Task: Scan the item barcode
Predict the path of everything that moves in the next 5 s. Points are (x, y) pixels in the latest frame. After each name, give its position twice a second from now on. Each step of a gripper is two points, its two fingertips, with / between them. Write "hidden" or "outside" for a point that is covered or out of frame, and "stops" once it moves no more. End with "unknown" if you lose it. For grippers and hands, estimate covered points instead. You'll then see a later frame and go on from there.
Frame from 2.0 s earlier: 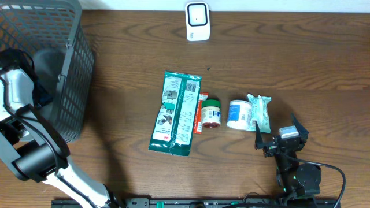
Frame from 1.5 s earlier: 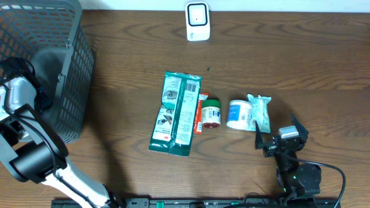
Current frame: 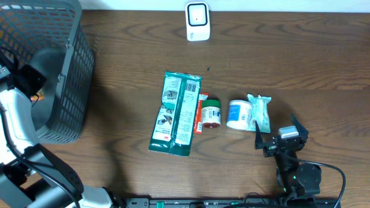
small orange box: (36, 95) (42, 62) (50, 49) (112, 63) (146, 88) (153, 98) stops
robot's left gripper: (34, 82)/(35, 81) (36, 55)/(37, 54) (45, 39)/(46, 38) (115, 52)/(116, 51) (150, 84)/(151, 83) (156, 92)/(158, 92) (154, 92)/(156, 91) (149, 95)/(160, 90) (145, 87)/(160, 81) (82, 48)/(107, 41) (54, 50)/(87, 39)

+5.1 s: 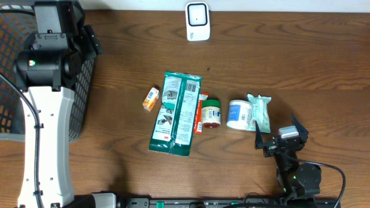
robot's right gripper: (257, 123)/(289, 116) (257, 123)/(289, 116) (257, 123)/(289, 116) (257, 123)/(289, 116) (257, 123)/(289, 116) (257, 122)/(288, 116) (272, 116)/(307, 110) (278, 98)/(317, 93) (270, 90)/(288, 87) (254, 98)/(279, 96) (251, 101)/(268, 101)

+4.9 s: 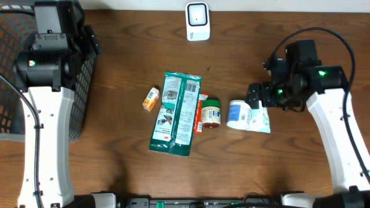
robot's right gripper: (247, 100)/(273, 100) (245, 98)/(272, 99) (244, 97)/(272, 98) (255, 94)/(283, 98) (268, 99)/(299, 105) (272, 97)/(304, 105) (266, 104)/(296, 112) (262, 104)/(291, 112) (259, 104)/(288, 112) (266, 102)/(282, 106) (275, 101)/(275, 101)

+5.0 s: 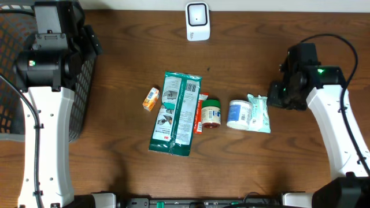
robot's right gripper: (275, 101)/(275, 101) (274, 96)/(274, 96) (272, 90)/(280, 92) (266, 92)/(286, 96) (264, 99)/(284, 103) (260, 108)/(280, 113) (257, 110)/(277, 115) (255, 109)/(276, 114) stops

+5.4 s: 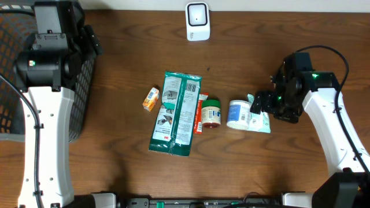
robot's right gripper: (252, 110)/(276, 117) (245, 108)/(269, 113) (240, 101)/(264, 104) (237, 87)/(259, 91) (200, 98)/(223, 95) (163, 107)/(185, 100) (173, 97)/(198, 92) (202, 91)/(230, 91) (195, 106)/(220, 105) (194, 110)/(218, 107) (196, 109)/(220, 106)

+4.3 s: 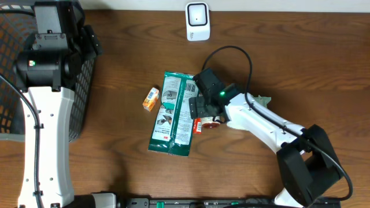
green-lidded jar: (211, 113) (211, 113) (211, 113) (211, 112) (211, 110) hidden hidden (215, 83) stops
robot's right gripper: (194, 110)/(218, 108) (196, 108)/(221, 105) (198, 109)/(219, 107) (202, 110)/(216, 109) (202, 88)/(219, 88) (205, 67)/(221, 68) (204, 74)/(219, 74) (204, 79)/(222, 78) (200, 81)/(221, 79) (232, 53)/(257, 60) (205, 70)/(227, 74)

